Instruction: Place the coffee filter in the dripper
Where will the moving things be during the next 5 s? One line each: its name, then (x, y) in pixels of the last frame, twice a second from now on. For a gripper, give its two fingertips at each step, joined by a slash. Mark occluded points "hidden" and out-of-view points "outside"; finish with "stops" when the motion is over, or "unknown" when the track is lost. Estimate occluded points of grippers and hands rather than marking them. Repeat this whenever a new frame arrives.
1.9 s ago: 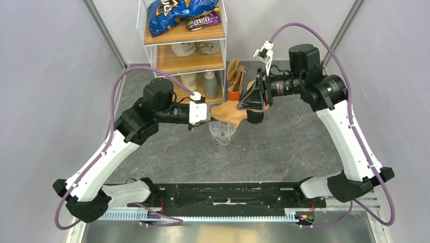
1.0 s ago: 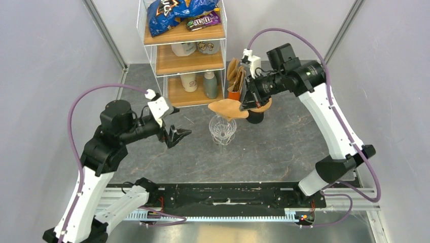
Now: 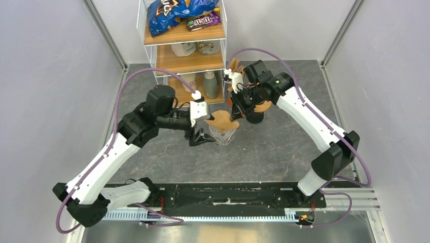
robot's left gripper: (215, 119)/(216, 139) (223, 124)/(223, 141) (221, 137)/(219, 147) (218, 126)/(218, 145) (200, 111)/(208, 122) (206, 116)/(215, 123) (208, 115)/(218, 121) (208, 114)/(218, 120) (208, 116)/(219, 121) (210, 118)/(221, 124) (198, 111)/(204, 114)
robot's right gripper: (231, 120)/(231, 120) (232, 119)/(232, 119) (234, 118)/(234, 118) (231, 117)/(234, 115) (239, 117)/(248, 112) (234, 120)/(244, 116) (231, 124)/(241, 119) (230, 125)/(240, 120) (229, 126)/(239, 121) (227, 127)/(237, 121) (236, 118)/(245, 112)

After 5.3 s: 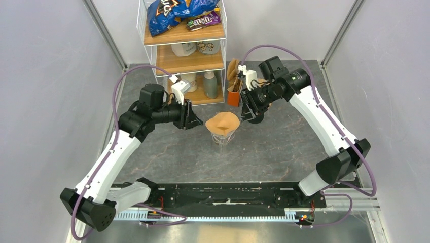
robot's left gripper: (199, 120)/(203, 122) (205, 123)/(209, 125) (211, 124)/(212, 124) (211, 123)/(212, 124) (206, 119)/(214, 124) (200, 116)/(210, 121) (193, 111)/(204, 114) stops
robot's right gripper: (241, 120)/(246, 117) (237, 123)/(241, 120) (235, 122)/(236, 121) (235, 122)/(237, 121) (232, 124)/(240, 118) (228, 124)/(240, 113) (225, 127)/(236, 112) stops

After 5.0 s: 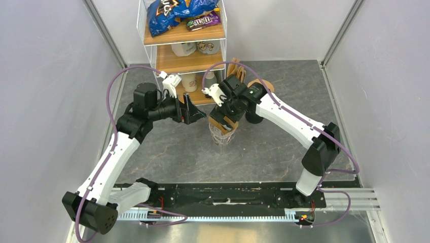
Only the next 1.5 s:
robot's left gripper: (194, 111)/(206, 114) (194, 111)/(206, 115) (184, 102)/(199, 106) (161, 114)/(179, 118)
robot's right gripper: (225, 128)/(235, 112) (223, 120)/(234, 105) (244, 97)/(260, 84) (274, 111)/(292, 108)

